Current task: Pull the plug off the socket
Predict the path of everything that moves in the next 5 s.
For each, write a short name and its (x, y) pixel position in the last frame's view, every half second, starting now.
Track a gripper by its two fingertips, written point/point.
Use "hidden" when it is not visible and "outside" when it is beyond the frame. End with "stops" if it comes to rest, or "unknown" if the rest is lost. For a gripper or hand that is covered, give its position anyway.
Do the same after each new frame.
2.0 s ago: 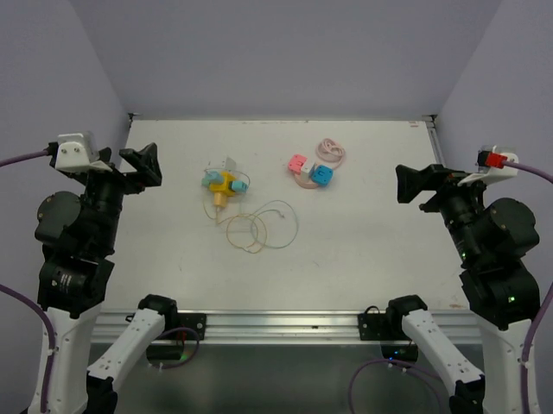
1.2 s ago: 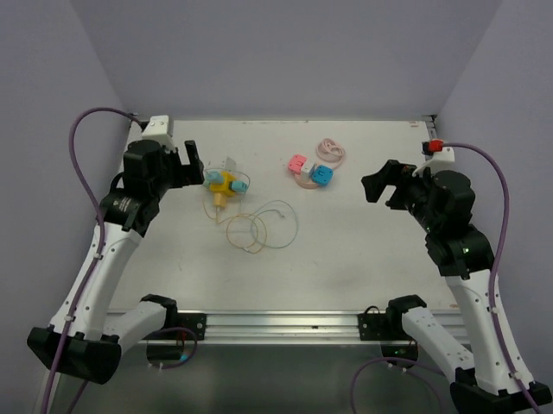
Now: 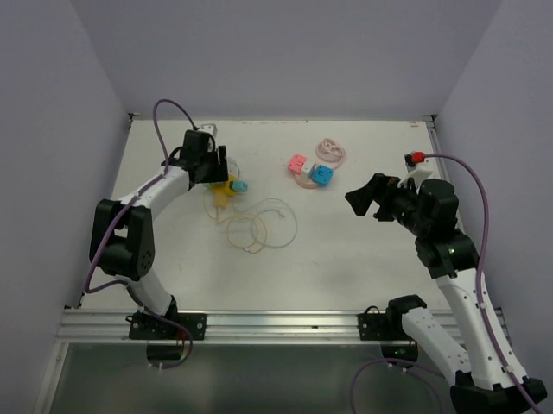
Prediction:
yellow cube socket: (223, 185) (238, 191) (263, 215) (271, 218) (271, 219) (272, 217) (273, 216) (273, 217) (273, 218) (278, 210) (280, 213)
white plug adapter: (231, 167) (244, 174) (268, 197) (276, 200) (276, 199) (276, 198) (276, 197) (276, 198) (277, 199) (284, 192) (288, 192)
yellow charger plug: (220, 201) (235, 208) (257, 232) (266, 235) (268, 236) (270, 235) (272, 235) (272, 235) (271, 236) (276, 228) (280, 230)
teal plug adapter: (239, 186) (254, 194) (279, 220) (287, 223) (289, 222) (290, 220) (291, 219) hidden hidden hidden hidden
robot's left gripper: (210, 177)/(228, 176) (226, 185)/(239, 185) (251, 209)/(263, 210) (258, 213)/(270, 214) (258, 214)/(270, 214) (259, 215)/(271, 214) (260, 215)/(271, 213) (260, 215)/(272, 214) (259, 217)/(270, 215) (261, 206)/(272, 205) (214, 174)/(226, 169)
robot's right gripper: (348, 194)/(374, 195) (342, 200)/(366, 201) (321, 208)/(341, 211) (283, 206)/(305, 209) (274, 212)/(295, 214) (272, 222)/(289, 224) (271, 222)/(285, 224) (273, 223)/(285, 224) (272, 225)/(284, 227) (278, 217)/(290, 220) (281, 219)/(294, 221)

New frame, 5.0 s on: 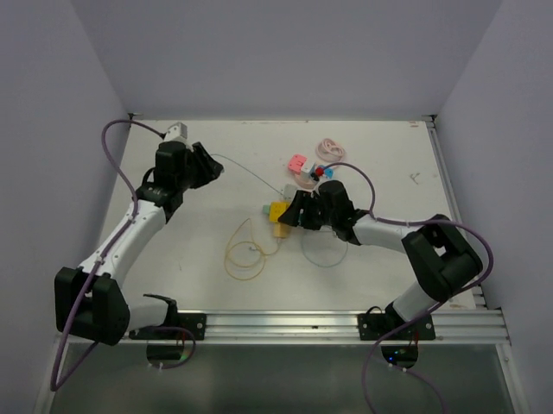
yellow cube socket: (280, 213) (279, 217) (277, 228) (281, 230) (285, 231) (284, 234) (276, 241) (275, 242) (275, 242) (275, 241) (274, 237)
light blue charger plug: (215, 167) (199, 156) hidden hidden (203, 189) (203, 192) hidden (200, 189) stops
white plug adapter: (289, 192) (284, 197) (279, 207) (284, 208) (288, 210) (284, 212) (273, 220) (270, 222) (270, 222) (270, 222) (268, 217)
green charger plug: (266, 210) (264, 216) (262, 230) (267, 232) (270, 233) (270, 236) (262, 245) (261, 246) (261, 246) (260, 244) (260, 239)
yellow charger plug: (280, 230) (283, 235) (283, 246) (288, 248) (292, 249) (292, 252) (286, 258) (285, 259) (285, 259) (284, 258) (283, 255)
robot's left gripper: (210, 172)/(221, 167) (193, 160)/(204, 154) (206, 155)/(217, 151) (195, 177)/(206, 172) (191, 191)/(212, 181) (188, 194)/(213, 183) (219, 195)/(243, 188) (258, 215)/(278, 211) (270, 218)/(275, 217) (271, 216)/(275, 215) (268, 211)/(272, 209)
robot's right gripper: (281, 220)/(294, 221) (281, 225)/(294, 224) (281, 236)/(292, 233) (288, 237)/(301, 234) (289, 238)/(302, 235) (288, 242)/(300, 237) (280, 249)/(293, 241) stops

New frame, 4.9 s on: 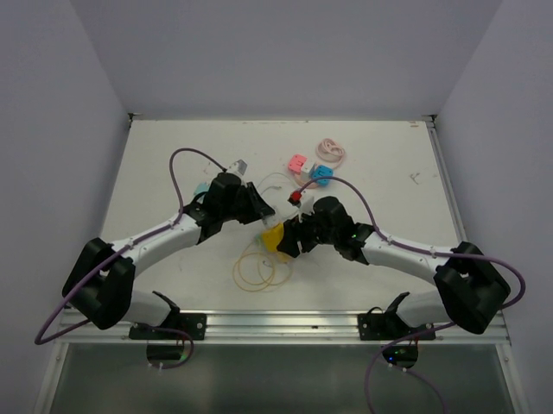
yellow cube socket: (274, 237) (274, 238) (272, 247) (287, 233) (286, 232) (289, 230) (293, 232) stops
white plug adapter: (269, 217) (266, 211) (243, 177) (217, 195) hidden (213, 191) stops
green charger plug: (260, 239) (260, 240) (257, 249) (273, 231) (271, 229) (275, 224) (276, 231) (276, 231) (276, 231) hidden hidden
robot's left gripper: (268, 211)/(272, 210) (264, 204)/(268, 203) (242, 172)/(246, 171) (218, 188)/(223, 187) (208, 199)/(226, 196) (203, 184)/(231, 181) (184, 190)/(215, 190) (174, 197)/(206, 197) (167, 197)/(199, 195) stops
robot's right gripper: (278, 248)/(290, 238) (278, 249)/(289, 239) (278, 257)/(289, 247) (289, 242)/(302, 239) (288, 240)/(301, 242) (289, 238)/(303, 241) (296, 241)/(319, 243) (292, 229)/(315, 214) (297, 239)/(310, 211) (293, 243)/(301, 215) (297, 247)/(302, 220)

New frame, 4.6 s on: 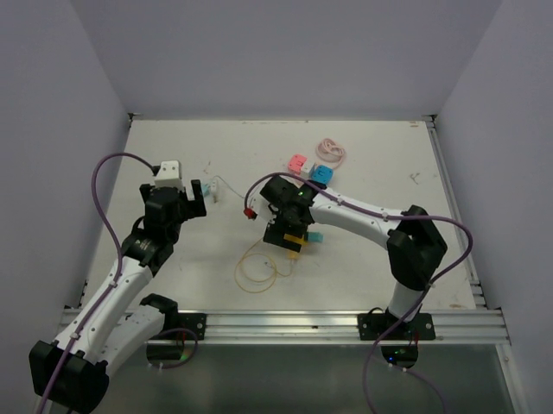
yellow charger plug: (294, 252) (293, 251) (293, 251) (286, 247) (283, 245) (284, 247) (283, 248) (280, 249) (277, 248) stops
teal plug adapter: (314, 237) (314, 237) (315, 238) (311, 245) (309, 251) (310, 256) (308, 257) (305, 258) (300, 259) (300, 260) (298, 256)
robot's left gripper: (166, 198)/(199, 195) (166, 198)/(199, 195) (167, 198)/(199, 196) (184, 194)/(214, 196) (222, 205)/(247, 213) (239, 209)/(264, 207) (262, 222)/(283, 213) (273, 229)/(291, 220) (274, 232)/(288, 223) (278, 227)/(285, 222) (276, 223)/(283, 217)
robot's right gripper: (293, 246)/(301, 218) (297, 245)/(303, 220) (298, 242)/(302, 223) (296, 243)/(306, 226) (291, 244)/(306, 233) (295, 248)/(309, 237) (291, 248)/(305, 237) (290, 249)/(304, 239) (286, 248)/(299, 238) stops

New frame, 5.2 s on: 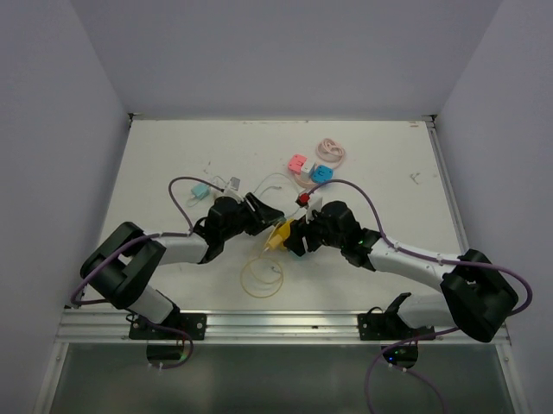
yellow cube socket: (290, 230) (288, 226) (290, 237) (293, 255) (295, 255) (296, 252) (298, 247) stops
light blue charger plug: (200, 191) (200, 191) hidden hidden hidden hidden (185, 187) stops
white plug adapter: (213, 191) (213, 191) hidden hidden hidden (203, 198) hidden hidden (201, 198) stops
green charger plug: (279, 218) (278, 215) (261, 200) (234, 181) (224, 187) (219, 195) hidden hidden (219, 194) stops
yellow charger plug: (275, 241) (274, 237) (276, 248) (280, 266) (282, 265) (284, 261) (284, 254) (283, 250) (283, 248) (283, 248) hidden
teal plug adapter: (296, 251) (295, 247) (299, 258) (305, 274) (308, 274) (309, 271) (311, 265) (310, 261) stops
robot's left gripper: (274, 217)/(280, 211) (273, 211)/(280, 206) (239, 185)/(244, 177) (227, 182)/(234, 174) (214, 192)/(225, 187) (206, 195)/(229, 188) (219, 204)/(247, 203) (242, 225)/(266, 237) (269, 239)/(288, 256) (279, 246)/(288, 254) (281, 248)/(286, 254)
robot's right gripper: (284, 244)/(297, 233) (284, 240)/(297, 229) (288, 264)/(299, 252) (293, 267)/(304, 254) (294, 265)/(306, 253) (295, 262)/(308, 250) (297, 254)/(312, 244) (296, 249)/(311, 239) stops

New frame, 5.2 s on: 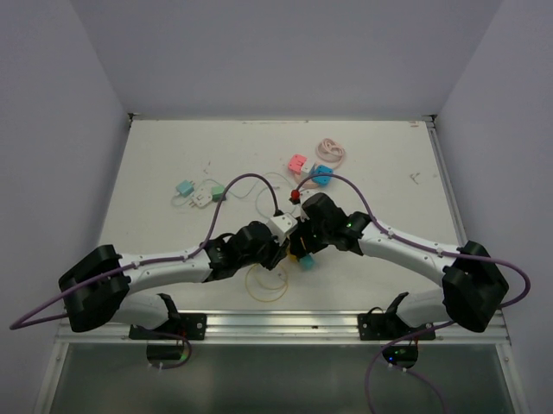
yellow cube socket: (297, 246) (295, 247) (308, 235) (313, 240) (307, 248) (301, 251) (287, 251) (271, 251) (284, 255) (295, 261) (293, 260)
yellow charger plug: hidden (279, 250) (281, 255) (247, 230) (218, 213) (219, 215) (219, 214) (219, 208) hidden hidden (219, 206)
teal plug adapter: (307, 262) (303, 265) (317, 246) (321, 252) (320, 260) (316, 261) (304, 262) (291, 260) (303, 263) (313, 265) (313, 264)
robot's left gripper: (281, 248)/(286, 254) (276, 251)/(281, 256) (279, 255)/(284, 261) (243, 228)/(251, 230) (214, 207)/(222, 206) (204, 208)/(230, 204) (194, 206)/(223, 201) (221, 232)/(246, 227) (244, 239)/(268, 235) (258, 248)/(282, 245) (270, 251)/(293, 249)
robot's right gripper: (294, 249)/(310, 241) (290, 251)/(306, 244) (304, 233)/(322, 229) (307, 239)/(325, 233) (305, 248)/(321, 241) (298, 252)/(313, 243) (285, 255)/(297, 242) (271, 255)/(281, 239) (278, 260)/(290, 241) (278, 259)/(295, 235) (300, 251)/(324, 233)

